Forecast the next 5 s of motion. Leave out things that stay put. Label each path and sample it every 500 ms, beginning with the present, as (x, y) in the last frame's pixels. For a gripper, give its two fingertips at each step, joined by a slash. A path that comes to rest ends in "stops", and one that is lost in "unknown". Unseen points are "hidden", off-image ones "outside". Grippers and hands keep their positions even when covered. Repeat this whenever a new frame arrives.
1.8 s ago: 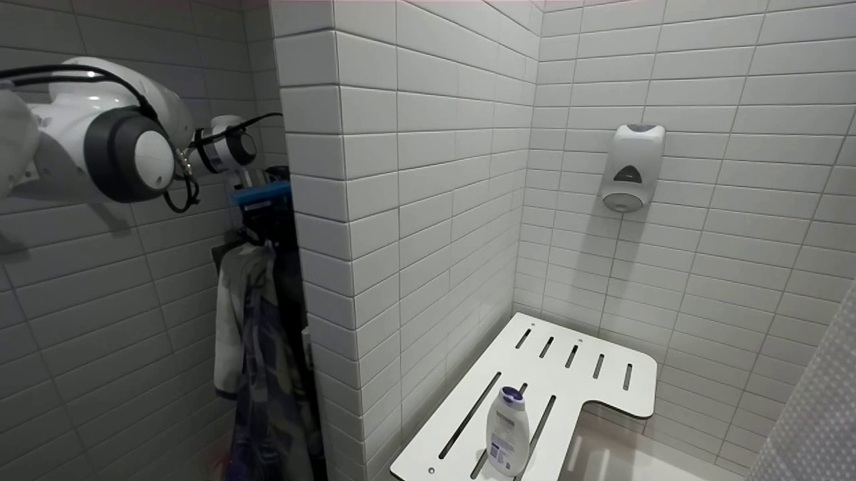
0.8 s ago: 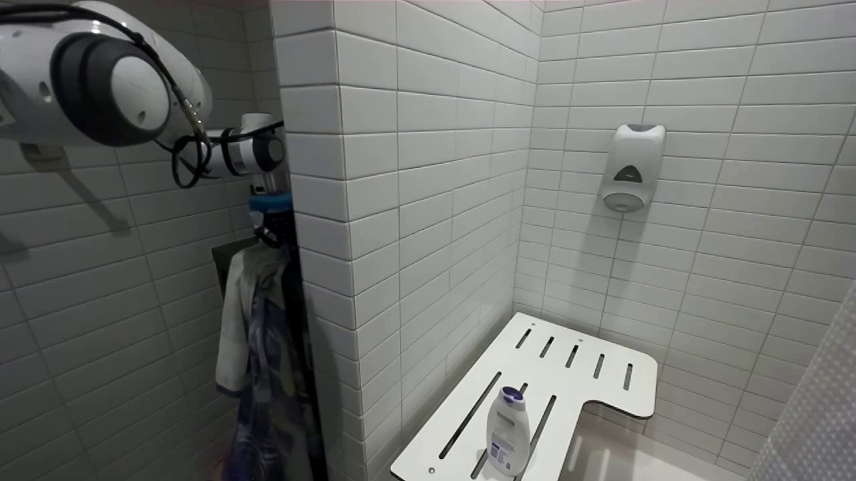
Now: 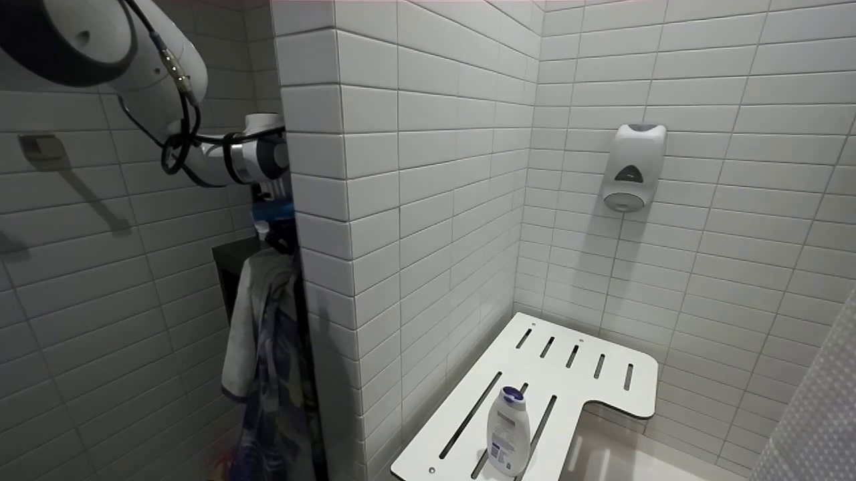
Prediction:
purple patterned towel: (270, 377) (270, 378) (269, 379) (269, 379) (267, 379) (266, 379) (263, 378) (254, 369) (242, 359) (234, 354) (228, 347)
black robot gripper: (284, 258)/(292, 257) (276, 258)/(284, 256) (268, 258)/(276, 256) (260, 258)/(268, 255) (252, 258)/(260, 255) (246, 257)/(254, 254) (239, 251)/(247, 249) (221, 234)/(230, 231) (202, 211)/(212, 208) (194, 203)/(204, 201) (186, 195)/(197, 193)

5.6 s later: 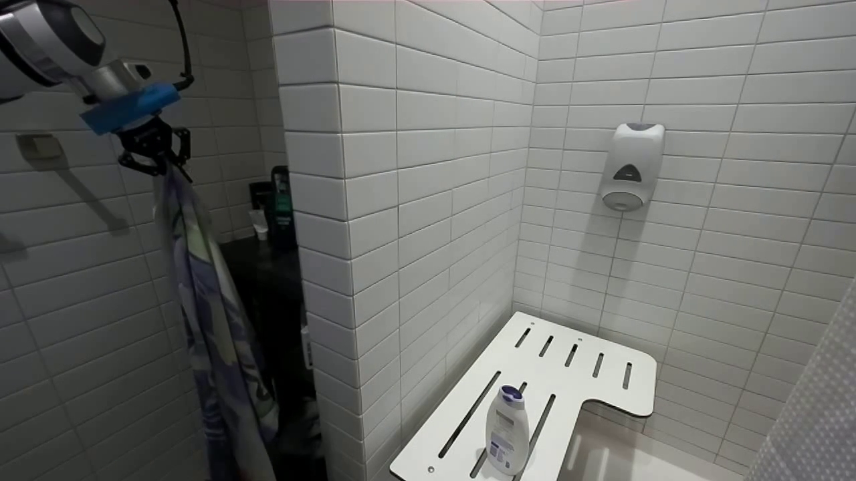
purple patterned towel: (221, 335) (198, 294) (184, 273) (168, 260) (137, 264) (116, 271) (101, 276) (91, 270) (96, 271) (134, 399) hidden
black robot gripper: (179, 184)/(191, 182) (139, 100)/(151, 96) (114, 55)/(127, 51) (94, 31)/(107, 27) (76, 53)/(89, 49) (39, 46)/(52, 42) (13, 65)/(25, 61) (16, 79)/(28, 75) (16, 88)/(29, 83) (2, 92)/(34, 69) (0, 88)/(36, 56)

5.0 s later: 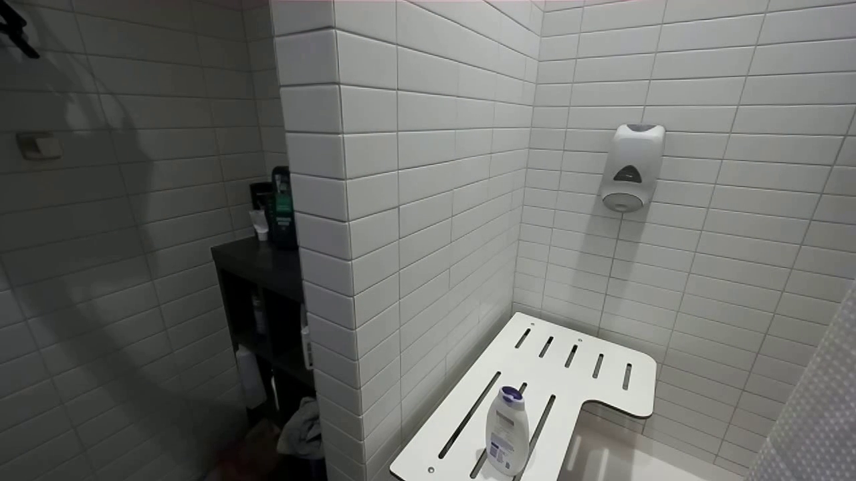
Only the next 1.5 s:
black robot gripper: (0, 88)/(36, 56) (46, 73)/(85, 39) (123, 73)/(173, 47) (110, 154)/(171, 140)

